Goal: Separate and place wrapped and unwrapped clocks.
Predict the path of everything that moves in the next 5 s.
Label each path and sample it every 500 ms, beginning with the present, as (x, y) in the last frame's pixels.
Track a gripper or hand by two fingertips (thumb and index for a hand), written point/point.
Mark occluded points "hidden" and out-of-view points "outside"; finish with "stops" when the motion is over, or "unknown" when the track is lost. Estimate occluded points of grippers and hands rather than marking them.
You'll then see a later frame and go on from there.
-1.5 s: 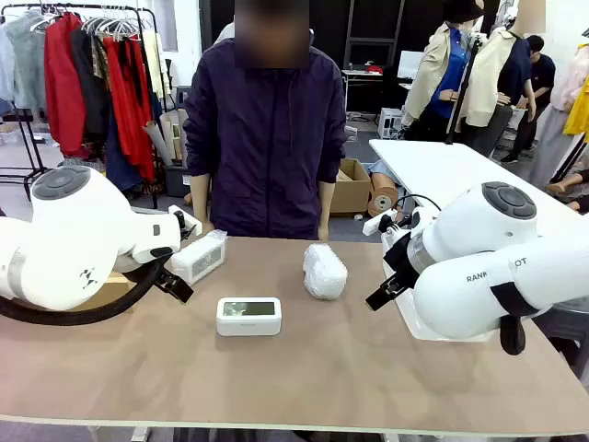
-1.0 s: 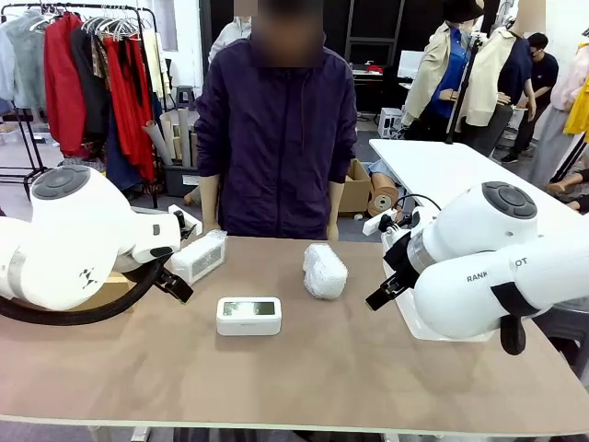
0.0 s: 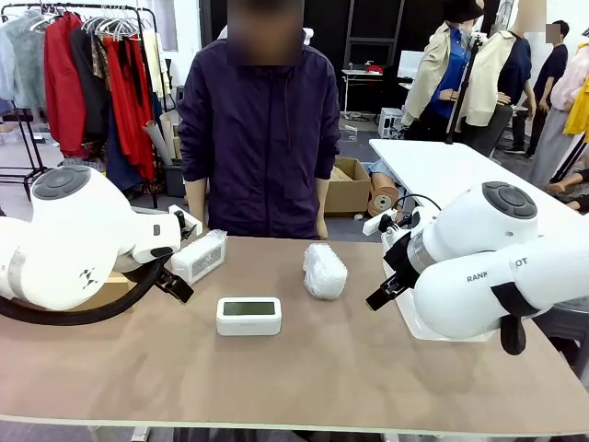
hand on the left: (208, 238)/(202, 249) (216, 237)/(210, 248) (224, 236)/(218, 247) (235, 237)/(228, 247) (231, 236)/(224, 247) (220, 236)/(214, 247) (212, 237)/(207, 248) (210, 238)/(205, 249) stops
hand on the right: (318, 239)/(322, 250) (323, 239)/(326, 250) (328, 240)/(330, 251) (336, 241)/(339, 252) (333, 241)/(336, 252) (326, 241)/(328, 252) (320, 241)/(323, 252) (319, 241)/(322, 252) (318, 241)/(322, 252) (318, 240)/(321, 251) (306, 241)/(310, 256)
robot's left gripper: (187, 299)/(157, 280) (187, 299)/(157, 280) (199, 303)/(174, 281) (184, 263)/(172, 244) (160, 246)/(162, 220) (158, 232)/(161, 205) (156, 234)/(162, 206) (146, 214)/(159, 188) (139, 198)/(152, 176) stops
robot's right gripper: (399, 285)/(371, 306) (399, 285)/(371, 306) (373, 300)/(348, 322) (375, 268)/(359, 289) (379, 221)/(376, 247) (384, 213)/(388, 242) (382, 214)/(389, 243) (390, 180)/(403, 204) (397, 165)/(409, 185) (401, 168)/(413, 187) (401, 168)/(413, 187)

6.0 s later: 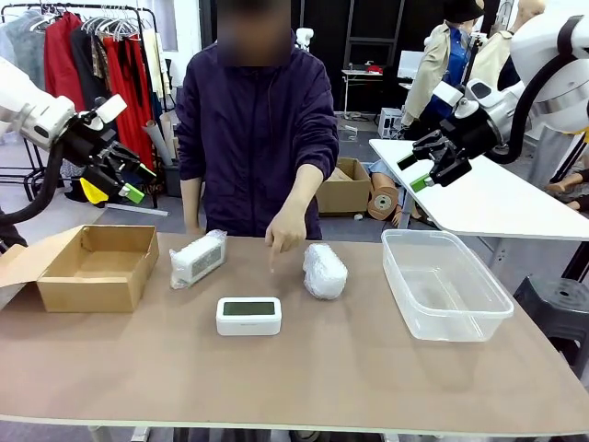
hand on the left: (204, 237)/(198, 248) (208, 236)/(201, 247) (214, 234)/(209, 246) (219, 233)/(213, 245) (221, 232)/(216, 244) (223, 232)/(218, 244) stops
hand on the right: (268, 244)/(271, 272) (267, 243)/(274, 272) (267, 237)/(272, 266) (269, 234)/(275, 264) stops
robot's right gripper: (401, 168)/(413, 187) (401, 168)/(413, 187) (401, 168)/(413, 187) (401, 168)/(413, 187) (401, 168)/(413, 187) (390, 158)/(400, 177) (350, 165)/(350, 186) (331, 189)/(330, 214) (333, 188)/(332, 214) (302, 225)/(303, 249) (272, 244)/(272, 265)

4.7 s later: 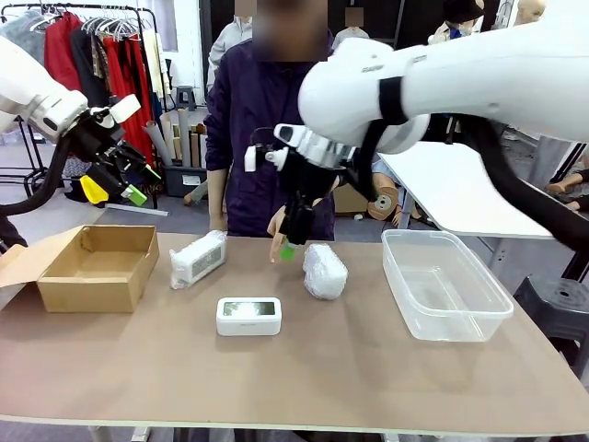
white unwrapped digital clock: (248, 316) (248, 316) (248, 316) (248, 316) (248, 316) (248, 316) (248, 316) (248, 316) (248, 301) (250, 277) (260, 235)
hand on the right: (269, 232)/(272, 262) (270, 234)/(273, 263) (271, 235)/(273, 265) (271, 236)/(273, 265) (271, 236)/(273, 265) (271, 236)/(273, 265) (271, 235)/(273, 264) (271, 233)/(273, 262) outside outside (332, 238)/(335, 248)
robot's right gripper: (283, 236)/(283, 259) (268, 254)/(268, 274) (260, 269)/(261, 293) (263, 290)/(262, 315) (263, 291)/(262, 317) (263, 298)/(262, 324) (261, 298)/(261, 325) (257, 306)/(257, 331) (253, 305)/(252, 327) (254, 277)/(255, 298) (265, 229)/(266, 250)

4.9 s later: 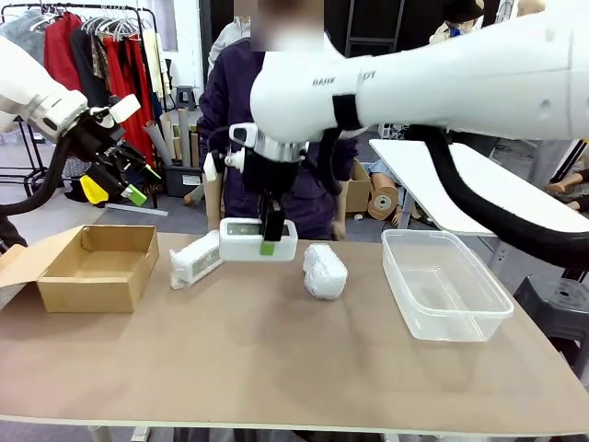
white unwrapped digital clock: (259, 239) (266, 216) (266, 218) (267, 219) (267, 219) (284, 197) (316, 185) (371, 188) (426, 191) (453, 203) (460, 209)
hand on the left: (224, 234)/(218, 245) (221, 234)/(215, 245) (216, 234)/(210, 245) (211, 235)/(205, 246) (211, 236)/(205, 247) (210, 237)/(204, 249) (213, 238)/(207, 249) (222, 237)/(216, 248) (232, 236)/(225, 247) (236, 235)/(230, 246) (237, 234)/(232, 245)
hand on the right: (333, 238)/(337, 247) (327, 239)/(329, 250) (322, 241)/(325, 252) (318, 242)/(320, 253) (315, 242)/(318, 253) (315, 243)/(318, 254) (318, 243)/(321, 254) (325, 243)/(328, 254) (332, 242)/(335, 253) (336, 242)/(340, 253) (339, 242)/(342, 253)
robot's right gripper: (262, 238)/(263, 259) (271, 211)/(272, 233) (273, 212)/(274, 235) (272, 213)/(273, 235) (272, 213)/(273, 235) (277, 206)/(278, 228) (316, 166)/(316, 187) (385, 166)/(381, 185) (442, 186)/(426, 198) (473, 208)/(449, 213) (471, 209)/(448, 214)

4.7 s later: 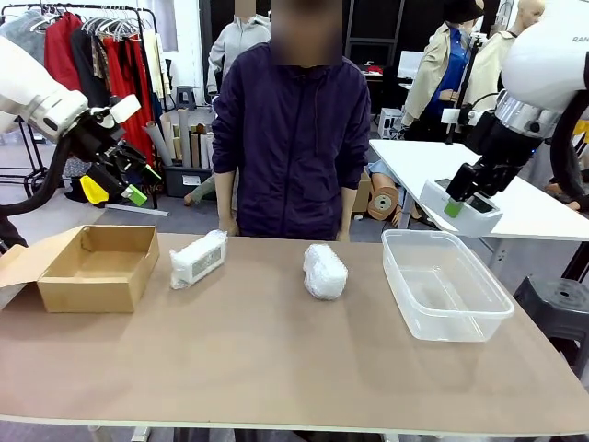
white unwrapped digital clock: (461, 208) (459, 210) (456, 220) (449, 239) (446, 261) (443, 279) (442, 291) (441, 297) stops
robot's right gripper: (474, 209)/(450, 214) (471, 209)/(448, 214) (471, 221)/(445, 224) (463, 245)/(437, 245) (460, 267)/(433, 265) (456, 281)/(429, 280) (455, 296)/(429, 295) (457, 301)/(430, 300) (460, 300)/(428, 299) (459, 287)/(426, 286) (459, 277)/(427, 278)

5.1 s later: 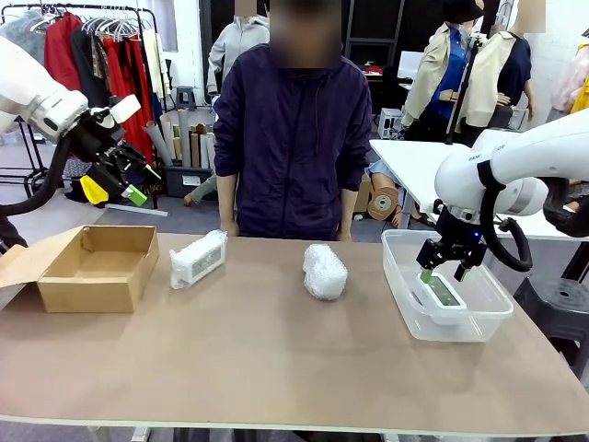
hand on the left: (238, 235)/(233, 245) (237, 235)/(232, 245) (237, 235)/(231, 245) (237, 235)/(231, 245) (237, 235)/(231, 245) (235, 234)/(229, 245) (231, 235)/(225, 245) (223, 235)/(218, 245) (223, 223)/(212, 235) (225, 208)/(207, 221) (226, 201)/(204, 217)
hand on the right: (339, 241)/(342, 252) (337, 242)/(341, 253) (337, 242)/(341, 253) (337, 242)/(341, 253) (337, 242)/(341, 253) (336, 241)/(340, 252) (333, 241)/(337, 252) (329, 241)/(332, 252) (324, 240)/(327, 251) (319, 240)/(322, 251) (316, 240)/(318, 251)
robot's right gripper: (459, 279)/(427, 279) (453, 269)/(424, 274) (437, 224)/(425, 242) (408, 192)/(410, 209) (404, 178)/(410, 191) (409, 175)/(417, 187) (417, 179)/(431, 190) stops

